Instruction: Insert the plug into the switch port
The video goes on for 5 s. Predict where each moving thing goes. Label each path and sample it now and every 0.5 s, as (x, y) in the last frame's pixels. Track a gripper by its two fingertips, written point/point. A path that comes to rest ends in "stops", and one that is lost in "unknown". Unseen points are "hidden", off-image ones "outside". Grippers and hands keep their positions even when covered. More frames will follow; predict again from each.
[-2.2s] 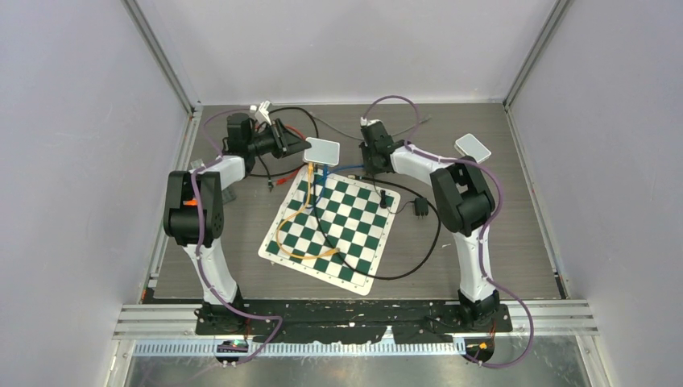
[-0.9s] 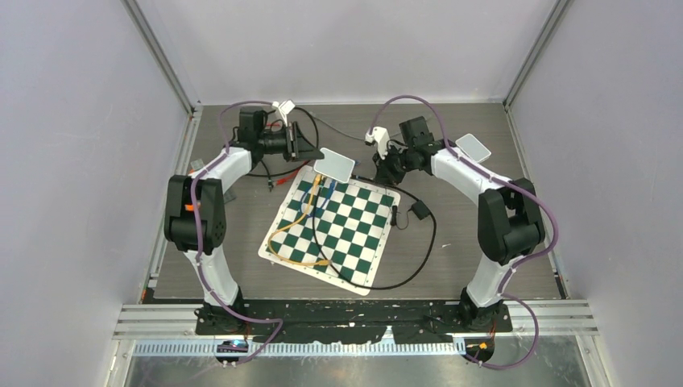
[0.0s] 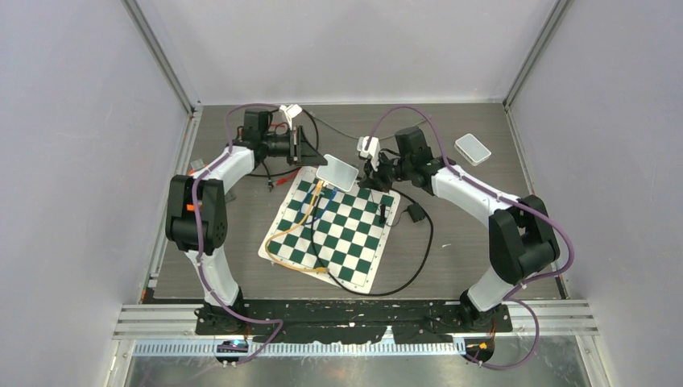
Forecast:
white network switch with attached cables: (337, 172) (338, 167) (339, 168) (339, 168) (340, 169) (344, 169) (349, 168) (350, 169) (364, 159) (401, 110) (430, 81)
yellow ethernet cable: (296, 231) (296, 227) (295, 228) (294, 230) (294, 231) (295, 231) (298, 231) (298, 231) (308, 215) (344, 150) (377, 105)
blue ethernet cable: (318, 203) (319, 200) (319, 201) (320, 201) (321, 202) (323, 202) (327, 202) (327, 202) (338, 194) (375, 160) (407, 132)
black ethernet cable: (371, 237) (371, 235) (372, 236) (372, 237) (373, 237) (374, 237) (375, 237) (375, 237) (378, 230) (381, 194) (384, 157)
black power adapter: (415, 213) (413, 213) (413, 213) (412, 213) (412, 213) (412, 213) (412, 213) (412, 213) (413, 212) (416, 194) (428, 159)
robot's left gripper: (325, 163)/(327, 162) (326, 157)/(328, 156) (327, 163)/(328, 162) (327, 161)/(328, 160) (329, 161)/(330, 160) (332, 161)/(333, 160) (337, 157)/(339, 156) (342, 157)/(343, 157) (343, 156)/(344, 156) (318, 127)/(330, 133) (270, 135)/(290, 133)
robot's right gripper: (361, 184)/(361, 183) (360, 177)/(360, 177) (361, 181)/(361, 180) (360, 179)/(360, 178) (360, 177)/(360, 177) (361, 177)/(362, 175) (373, 163)/(386, 143) (362, 172)/(370, 162) (362, 176)/(363, 174) (413, 120)/(416, 118) (439, 67)/(443, 67)

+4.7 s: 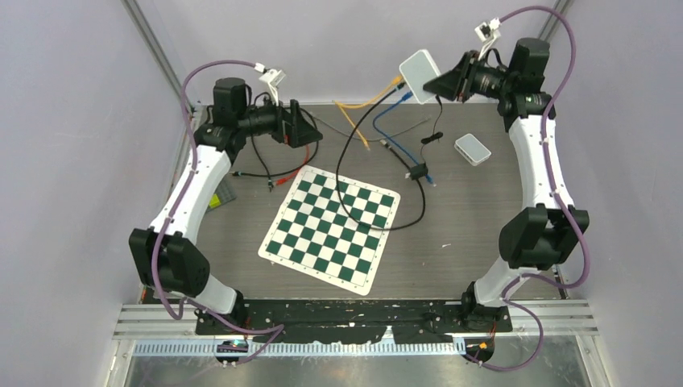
white network switch with attached cables: (420, 76) (436, 85) (445, 110) (445, 122) stops
small white-grey network switch: (473, 149) (473, 149) (473, 149) (473, 149) (473, 149) (470, 153) (466, 158) (463, 161) (464, 163) (455, 185) (451, 200)
yellow ethernet cable: (365, 109) (387, 102) (400, 99) stops
blue ethernet cable: (400, 137) (412, 128) stops
black ethernet cable: (380, 164) (386, 151) (385, 152) stops
black power adapter: (417, 171) (437, 150) (446, 143) stops
robot's left gripper: (303, 126)/(321, 135) (257, 145)/(279, 138) (269, 172)/(297, 171) (259, 186)/(290, 188) (259, 187)/(289, 189) (258, 187)/(288, 188) (258, 189)/(288, 188) (257, 192)/(287, 192) (257, 191)/(287, 191) (258, 188)/(287, 189) (262, 187)/(291, 188)
robot's right gripper: (426, 86)/(429, 85) (444, 74)/(448, 75) (449, 102)/(465, 112) (467, 124)/(488, 131) (469, 131)/(486, 138) (468, 141)/(482, 147) (464, 169)/(475, 171) (467, 148)/(487, 153) (453, 136)/(469, 141) (437, 163)/(450, 169) (412, 185)/(424, 187)

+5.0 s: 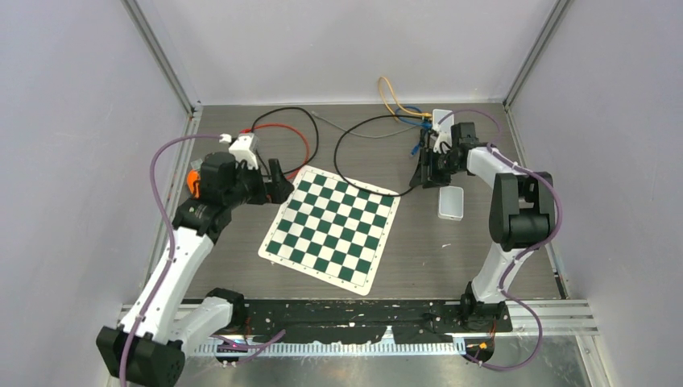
black ethernet cable: (282, 144) (282, 144) (282, 144) (282, 144) (282, 144) (282, 144) (282, 144) (283, 144) (285, 135) (297, 134) (304, 135)
robot's left gripper: (263, 185)/(292, 186) (257, 161)/(282, 158) (254, 179)/(270, 173) (248, 172)/(255, 161) (249, 171)/(252, 161) (247, 168)/(252, 158) (254, 179)/(258, 170) (258, 175)/(258, 174) (244, 105)/(245, 104) (285, 114)/(286, 115) (323, 140)/(323, 141)
robot's right gripper: (411, 184)/(423, 186) (396, 170)/(419, 163) (405, 159)/(431, 156) (404, 158)/(428, 156) (406, 154)/(431, 153) (406, 151)/(431, 150) (406, 153)/(431, 152) (407, 153)/(433, 151) (413, 147)/(442, 145) (423, 137)/(454, 133) (382, 132)/(401, 132)

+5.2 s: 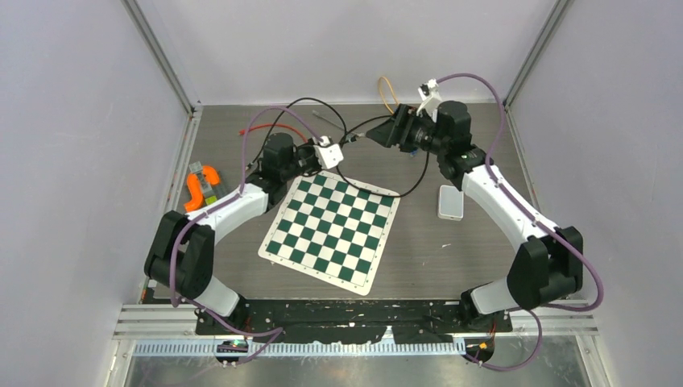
small white-grey network switch: (450, 202) (450, 202) (450, 202) (450, 202) (450, 202) (450, 202) (450, 202) (450, 202) (450, 202) (446, 203) (432, 209)
black ethernet cable: (303, 132) (303, 130) (305, 131) (314, 134) (323, 142) (331, 147) (335, 152) (335, 161) (336, 174) (343, 184) (351, 196)
robot's left gripper: (329, 146)/(330, 147) (331, 148)/(331, 148) (329, 149)/(330, 150) (342, 142)/(349, 159) (372, 151)/(375, 167) (377, 162)/(378, 174) (380, 169)/(380, 172) (377, 164)/(378, 166) (380, 177)/(381, 178) (381, 183)/(382, 184) (386, 209)/(387, 211)
robot's right gripper: (368, 134)/(383, 137) (358, 140)/(365, 144) (359, 140)/(359, 140) (377, 154)/(378, 155) (384, 163)/(384, 163) (386, 163)/(386, 164) (387, 166)/(387, 166) (414, 160)/(427, 168) (449, 177)/(470, 185) (446, 186)/(461, 191) (420, 194)/(431, 193)

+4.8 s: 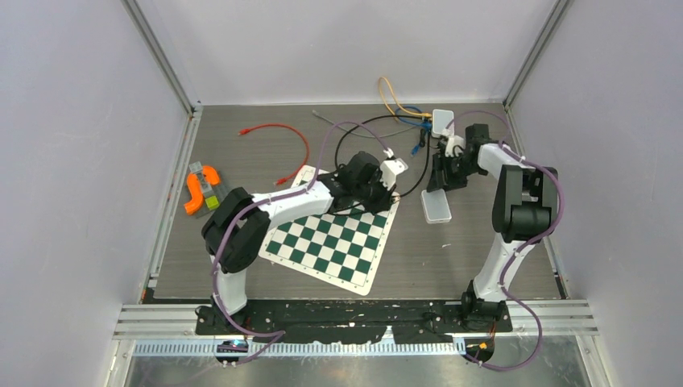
small white-grey network switch: (435, 205) (424, 216) (416, 223) (416, 224) (417, 224) (417, 224) (416, 223) (415, 222) (429, 219) stops
black ethernet cable: (350, 195) (353, 200) (355, 203) (356, 203) (356, 202) (356, 202) (356, 202) (353, 203) (356, 206) (359, 210) (360, 211)
robot's left gripper: (387, 205)/(388, 206) (384, 215)/(385, 217) (383, 227)/(384, 228) (388, 224)/(389, 226) (391, 224)/(392, 225) (391, 224)/(392, 225) (392, 223)/(393, 225) (391, 223)/(392, 225) (402, 218)/(405, 221) (385, 186)/(396, 196) (280, 151)/(291, 145)
robot's right gripper: (429, 191)/(440, 190) (411, 204)/(419, 200) (410, 202)/(427, 198) (415, 205)/(428, 206) (412, 209)/(423, 210) (411, 209)/(420, 210) (410, 208)/(418, 210) (408, 206)/(416, 209) (428, 209)/(439, 216) (450, 187)/(465, 194) (428, 191)/(444, 193)

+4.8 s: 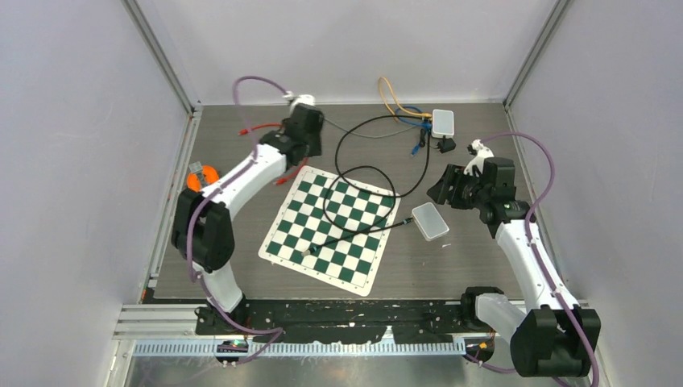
red ethernet cable: (279, 151) (279, 151) (279, 151) (279, 151) (279, 151) (279, 148) (280, 125) (305, 100) (361, 199) (391, 253) (415, 272)
robot's left gripper: (301, 147)/(315, 147) (283, 152)/(287, 141) (283, 167)/(282, 157) (282, 173)/(280, 165) (283, 186)/(282, 179) (278, 180)/(278, 178) (263, 143)/(264, 140) (264, 108)/(266, 106) (323, 148)/(325, 149) (375, 197)/(377, 199) (397, 222)/(399, 225)
robot's right gripper: (430, 192)/(446, 195) (431, 185)/(448, 187) (434, 179)/(451, 181) (436, 178)/(453, 180) (437, 176)/(455, 177) (438, 174)/(455, 175) (442, 166)/(461, 167) (444, 165)/(463, 165) (454, 157)/(477, 160) (461, 174)/(484, 180) (439, 197)/(456, 204)

